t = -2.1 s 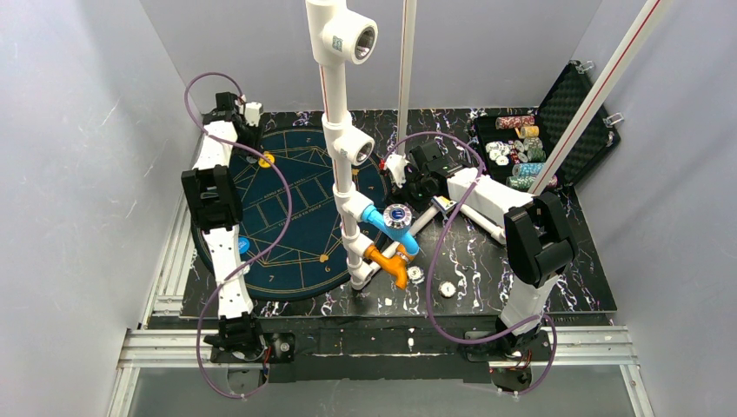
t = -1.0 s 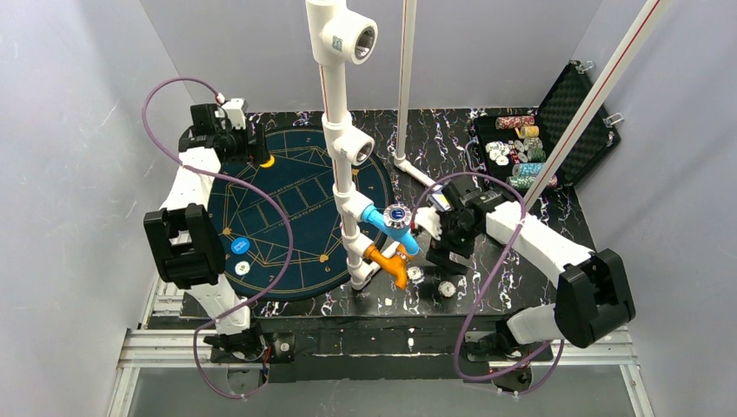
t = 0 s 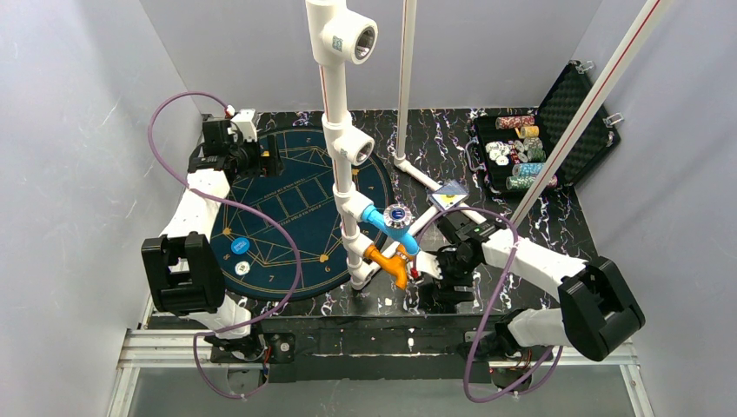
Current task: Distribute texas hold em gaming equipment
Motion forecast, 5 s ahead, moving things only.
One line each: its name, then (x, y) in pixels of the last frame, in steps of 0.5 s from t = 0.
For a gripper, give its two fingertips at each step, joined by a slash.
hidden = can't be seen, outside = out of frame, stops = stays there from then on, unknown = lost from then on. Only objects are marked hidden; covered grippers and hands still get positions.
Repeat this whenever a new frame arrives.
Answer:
right gripper: (428, 296)/(433, 310) (427, 297)/(432, 310) (427, 298)/(432, 309) (430, 293)/(436, 302) (440, 265)/(446, 272) (418, 237)/(426, 243) (380, 201)/(388, 207) (344, 190)/(352, 196) (322, 199)/(330, 206) (321, 196)/(330, 205) (366, 173)/(379, 181)

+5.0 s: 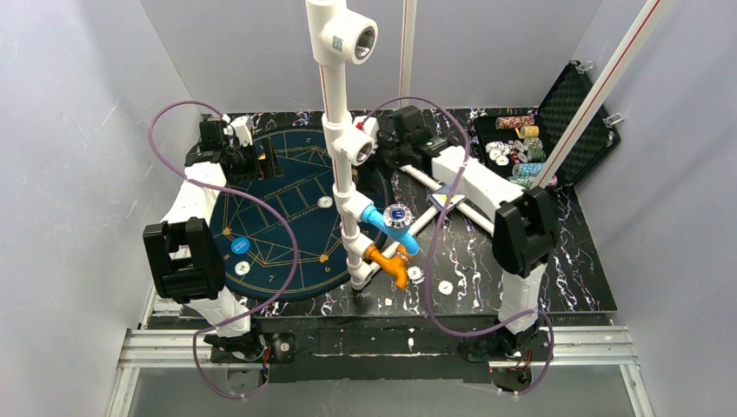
right gripper: (371, 170)/(383, 179) (424, 230)/(438, 240) (428, 284)/(440, 296) (427, 290)/(435, 304) (428, 291)/(435, 302) (425, 279)/(432, 288) (418, 248)/(426, 256) (411, 217)/(419, 224) (388, 214)/(396, 220) (372, 222)/(380, 229) (367, 226)/(375, 233)

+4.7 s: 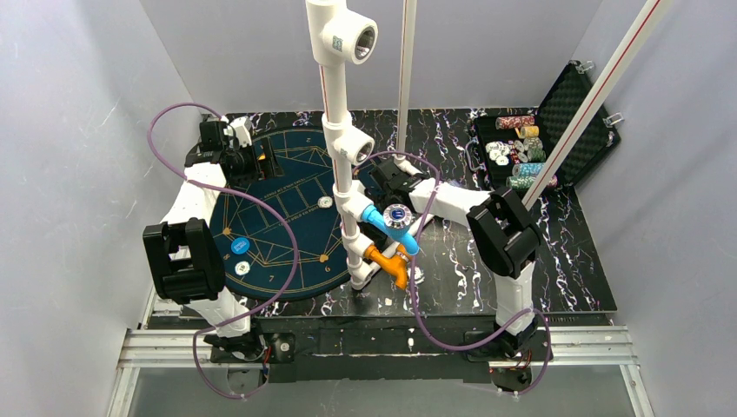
white poker chip: (325, 202) (325, 202) (325, 202) hidden hidden hidden hidden hidden (225, 251) (229, 259) (229, 259)
left gripper: (263, 177)/(279, 175) (263, 177)/(279, 175) (276, 184)/(291, 181) (316, 200)/(329, 195) (321, 204)/(332, 199) (321, 205)/(332, 199) (307, 198)/(318, 194) (251, 214)/(263, 213) (219, 249)/(231, 248) (221, 256)/(236, 255) (238, 235)/(256, 233)
right gripper: (368, 226)/(377, 233) (366, 226)/(374, 234) (374, 219)/(385, 229) (402, 202)/(414, 213) stops

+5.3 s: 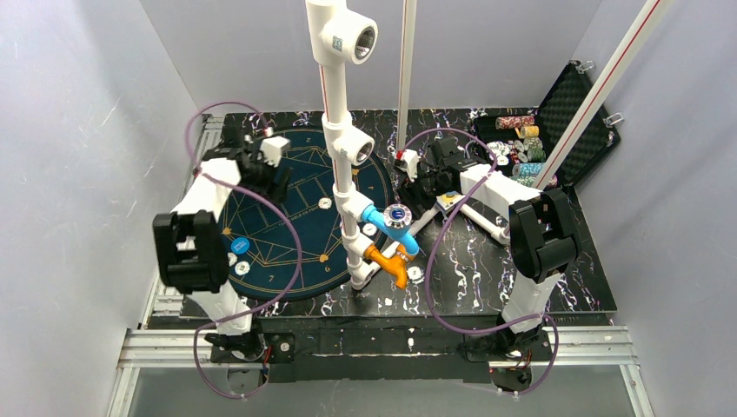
white poker chip: (325, 203) (325, 203) hidden hidden hidden hidden (307, 198) stops
left gripper: (266, 204)/(283, 202) (314, 200)/(328, 196) (320, 204)/(332, 199) (321, 205)/(331, 200) (315, 203)/(325, 199) (297, 190)/(307, 186) (259, 163)/(270, 162) (288, 186)/(303, 188) (301, 196)/(317, 200) stops

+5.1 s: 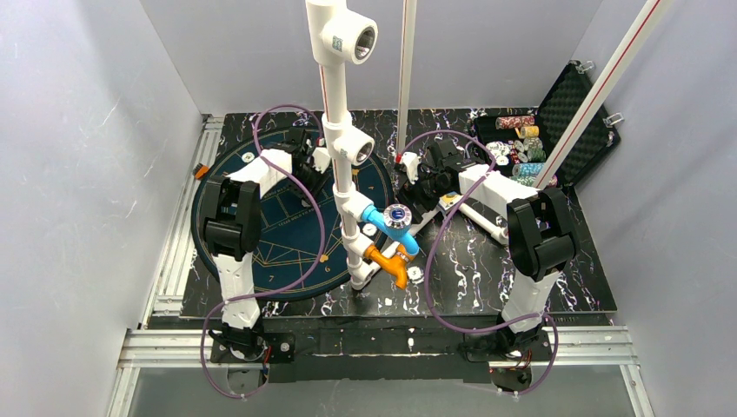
white poker chip: (307, 202) hidden hidden hidden hidden (260, 149) hidden hidden hidden hidden hidden
left gripper: (303, 199)/(314, 204) (285, 164)/(296, 166) (263, 148)/(274, 149) (255, 148)/(266, 149) (255, 147)/(268, 148) (253, 144)/(270, 144) (259, 158)/(278, 158) (261, 165)/(280, 164) stops
right gripper: (404, 203)/(417, 214) (404, 203)/(417, 214) (404, 203)/(417, 215) (404, 204)/(417, 215) (407, 211)/(420, 223) (414, 227)/(428, 239) (415, 263)/(430, 274) (408, 274)/(422, 285) (404, 278)/(417, 287) (404, 278)/(415, 285) (408, 273)/(417, 280)

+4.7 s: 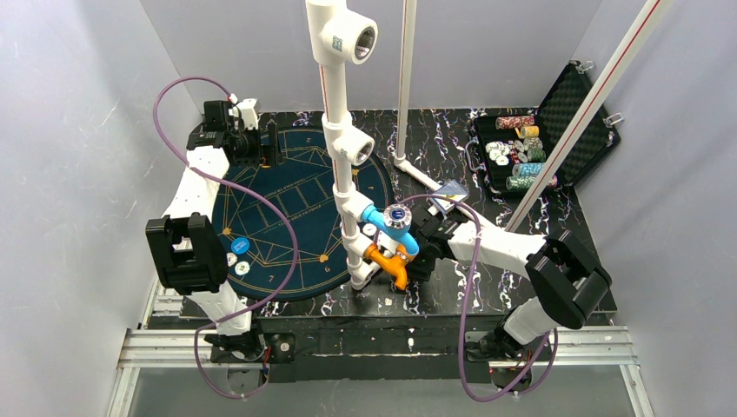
left gripper: (260, 166)/(279, 165) (261, 166)/(280, 165) (262, 166)/(281, 165) (263, 167)/(282, 165) (265, 168)/(283, 167) (266, 170)/(284, 169) (267, 173)/(285, 172) (271, 178)/(289, 177) (301, 197)/(317, 200) (315, 203)/(331, 208) (321, 202)/(335, 207)
right gripper: (404, 276)/(415, 283) (410, 271)/(419, 278) (404, 247)/(413, 253) (382, 217)/(390, 223) (352, 194)/(360, 200) (333, 193)/(341, 200) (330, 193)/(339, 201) (350, 175)/(363, 183) (377, 179)/(391, 188) (398, 187)/(412, 198) (407, 191)/(420, 203)

